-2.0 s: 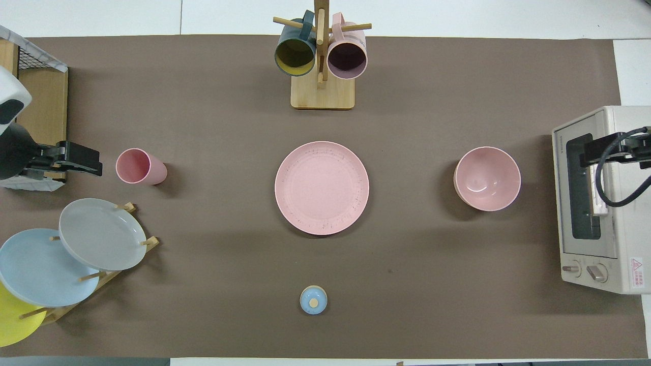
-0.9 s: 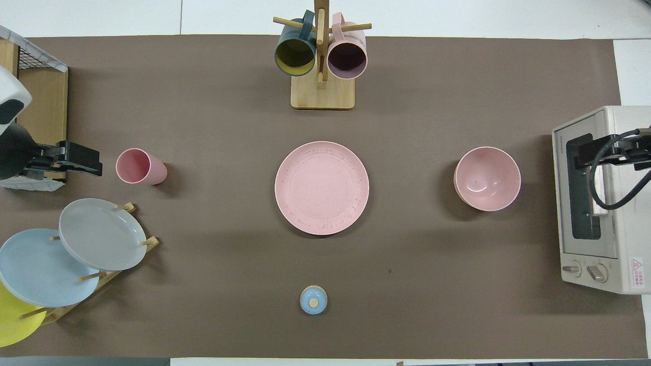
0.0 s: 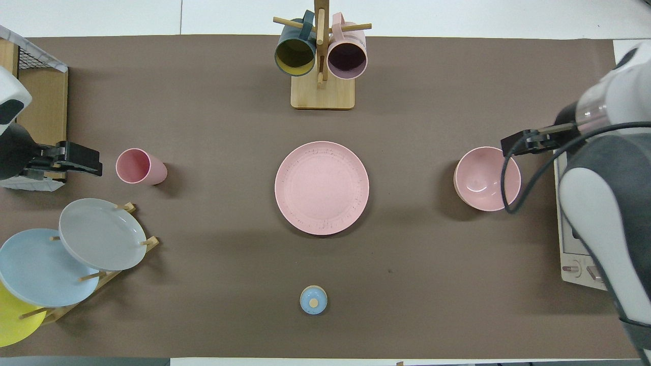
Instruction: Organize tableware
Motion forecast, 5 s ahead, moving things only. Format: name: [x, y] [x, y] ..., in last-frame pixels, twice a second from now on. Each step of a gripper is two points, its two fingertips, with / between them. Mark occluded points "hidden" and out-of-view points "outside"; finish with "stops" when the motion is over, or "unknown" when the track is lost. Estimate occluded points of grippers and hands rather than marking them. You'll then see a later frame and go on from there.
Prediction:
pink bowl: [487, 179] [487, 179] [487, 179] [487, 179] [487, 179] [487, 179] [481, 176] [410, 176] [325, 184] [319, 185] [319, 185]
robot's left gripper: [95, 168]/[39, 172] [95, 168]/[39, 172] [97, 168]/[41, 172] [95, 168]/[39, 172] [95, 167]/[39, 171] [97, 166]/[42, 171] [98, 163]/[44, 168] [142, 146]/[99, 152] [164, 154]/[125, 160] [167, 161]/[132, 168] [156, 170]/[153, 170]
robot's right gripper: [520, 142]/[474, 150] [477, 161]/[438, 168] [465, 178]/[434, 184] [463, 184]/[441, 188] [464, 186]/[443, 190] [459, 185]/[457, 186] [415, 180]/[413, 181] [307, 187]/[305, 187] [292, 187]/[290, 188] [294, 188]/[292, 188] [305, 182]/[284, 184]

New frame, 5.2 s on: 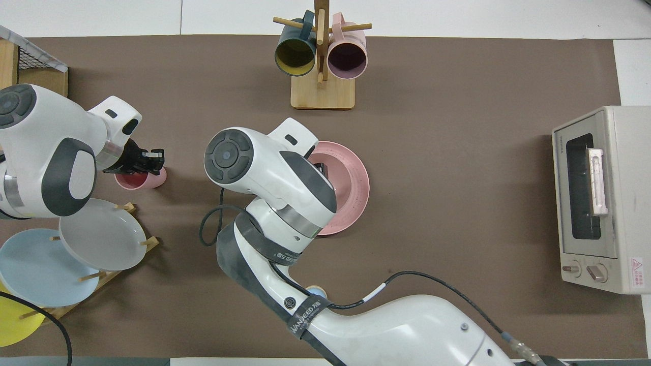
pink cup: [139, 172] [137, 156] [258, 159] [281, 167] [299, 174] [318, 181] stops
robot's left gripper: [154, 167]/[152, 168] [150, 150]/[148, 150] [276, 152]/[273, 152] [334, 175]/[331, 175] [332, 176]/[330, 177] [332, 178]/[330, 179] [339, 176]/[324, 180] [335, 164]/[295, 175] [232, 139]/[183, 152] [108, 152]/[58, 160] [90, 163]/[35, 169]
robot's right gripper: [326, 170]/[290, 173] [488, 137]/[438, 139] [589, 160]/[535, 166] [611, 170]/[560, 175] [636, 170]/[582, 174] [645, 176]/[590, 180] [648, 176]/[593, 179] outside/[601, 176] [648, 171]/[591, 176] stops

